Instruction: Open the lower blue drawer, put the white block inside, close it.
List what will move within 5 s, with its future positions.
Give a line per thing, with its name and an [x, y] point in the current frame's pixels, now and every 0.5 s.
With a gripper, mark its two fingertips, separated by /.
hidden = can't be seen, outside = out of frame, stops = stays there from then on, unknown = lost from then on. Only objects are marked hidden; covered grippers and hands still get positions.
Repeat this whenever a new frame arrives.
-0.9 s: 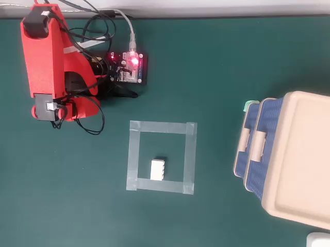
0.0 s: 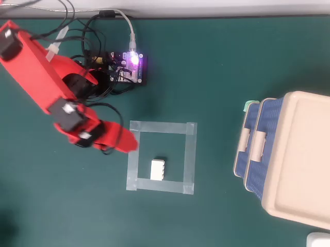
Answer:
white block: [158, 170] [158, 170] [158, 170] [158, 170] [158, 170] [158, 170] hidden hidden hidden hidden [196, 143]
blue drawer with beige handle: [279, 146] [279, 146] [279, 146] [279, 146] [279, 146] [225, 137] stops
gripper: [119, 143]/[132, 143] [167, 123]/[173, 119] [226, 136]/[231, 132] [246, 140]/[250, 136] [245, 139]/[247, 138] [189, 132]/[190, 132] [165, 127]/[171, 127] [137, 151]/[152, 151] [153, 174]/[166, 173] [155, 171]/[166, 171] [154, 161]/[161, 161]

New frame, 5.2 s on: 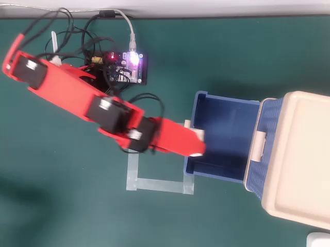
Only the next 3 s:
white block: [196, 143] [210, 141] [224, 139] [236, 137] hidden hidden hidden
blue drawer with beige handle: [223, 137] [229, 138] [235, 139] [248, 141] [279, 146] stops
gripper: [190, 146]/[197, 147] [203, 135]/[216, 135] [137, 117]/[153, 118] [196, 136]/[212, 137] [225, 145]/[242, 146] [81, 143]/[97, 145] [85, 105]/[98, 104]

